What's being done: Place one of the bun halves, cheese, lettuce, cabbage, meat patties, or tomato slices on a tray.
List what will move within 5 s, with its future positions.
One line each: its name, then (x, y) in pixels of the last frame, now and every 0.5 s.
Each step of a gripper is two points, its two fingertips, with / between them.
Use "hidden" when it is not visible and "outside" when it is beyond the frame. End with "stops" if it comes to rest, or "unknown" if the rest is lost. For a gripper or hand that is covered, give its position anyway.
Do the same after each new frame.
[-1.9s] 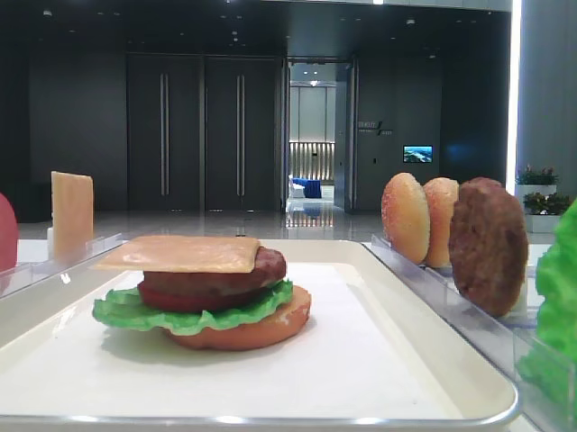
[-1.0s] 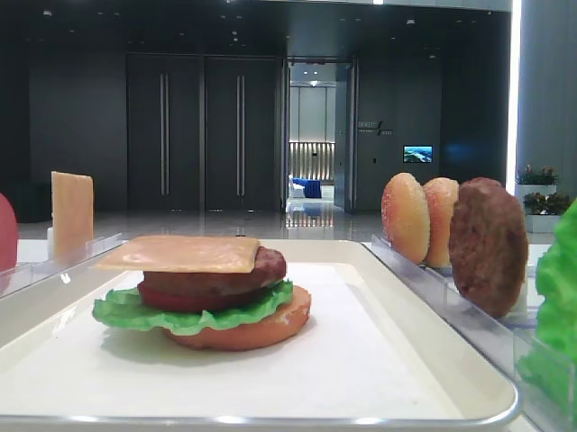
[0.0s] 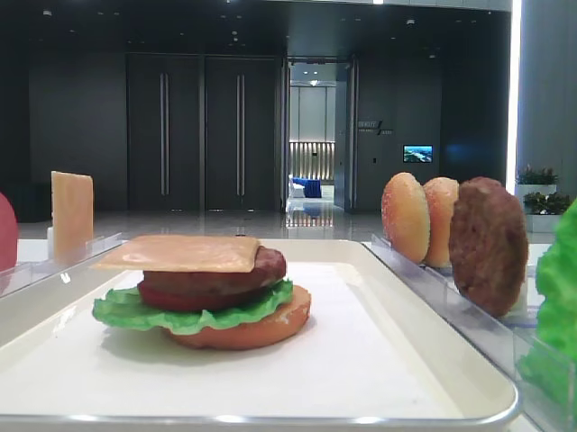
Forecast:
sesame top bun half: (406, 218) (406, 218) (406, 218) (406, 218) (406, 218) (406, 218) (406, 218) (406, 214) (403, 180) (361, 116) (320, 103)
black two-finger gripper: outside outside outside (462, 126)/(522, 129) (429, 145)/(485, 148) (396, 164)/(449, 167) (372, 184)/(419, 187) (387, 204)/(424, 201) (382, 165)/(417, 164) (342, 98)/(377, 102) (301, 74)/(339, 87)

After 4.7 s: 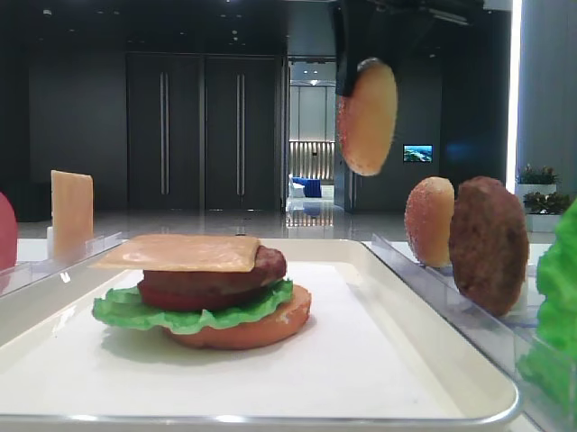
sesame top bun half: (367, 117) (282, 92) (198, 67) (171, 122) (178, 180) (175, 180) (188, 192) (212, 216) (218, 231) stops
black two-finger gripper: (343, 95)/(383, 100) (267, 57)/(305, 76) (191, 18)/(226, 53) (157, 69)/(201, 103) (166, 133)/(210, 161) (162, 133)/(207, 163) (155, 126)/(233, 180) (191, 169)/(282, 228) (220, 165)/(312, 220) outside outside

